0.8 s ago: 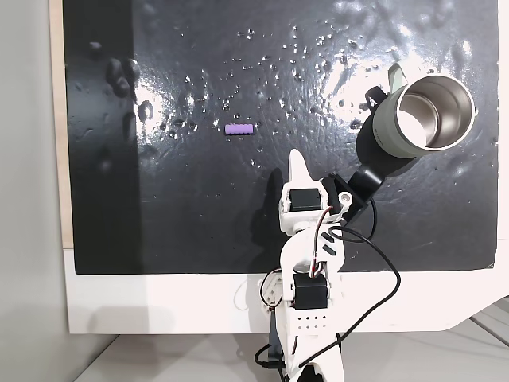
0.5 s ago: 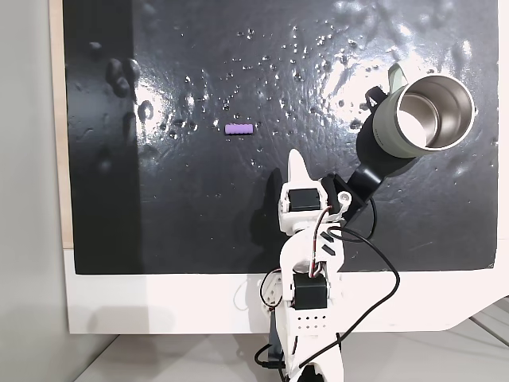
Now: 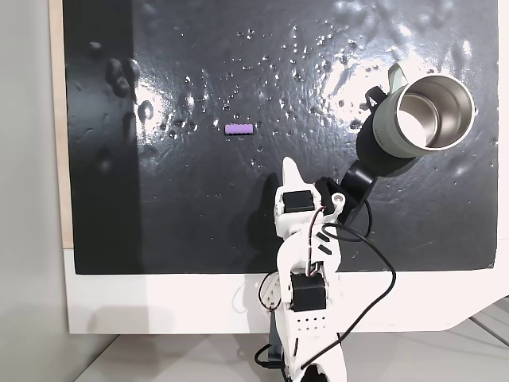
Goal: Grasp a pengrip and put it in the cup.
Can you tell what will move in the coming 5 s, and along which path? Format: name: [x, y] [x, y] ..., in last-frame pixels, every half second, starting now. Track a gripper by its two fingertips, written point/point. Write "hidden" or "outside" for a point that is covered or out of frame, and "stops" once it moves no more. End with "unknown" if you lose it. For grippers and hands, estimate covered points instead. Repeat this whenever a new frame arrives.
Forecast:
purple pen grip: [239, 129] [239, 129] hidden hidden hidden hidden hidden hidden hidden [404, 108] [464, 106]
gripper: [294, 161]/[294, 161] [271, 165]/[274, 147] [249, 146]/[254, 120] [247, 144]/[253, 117] [243, 138]/[247, 112] [242, 139]/[244, 127] [236, 124]/[236, 123] [228, 106]/[228, 104] [303, 106]/[303, 105] [413, 116]/[414, 115] [470, 109]/[471, 107]

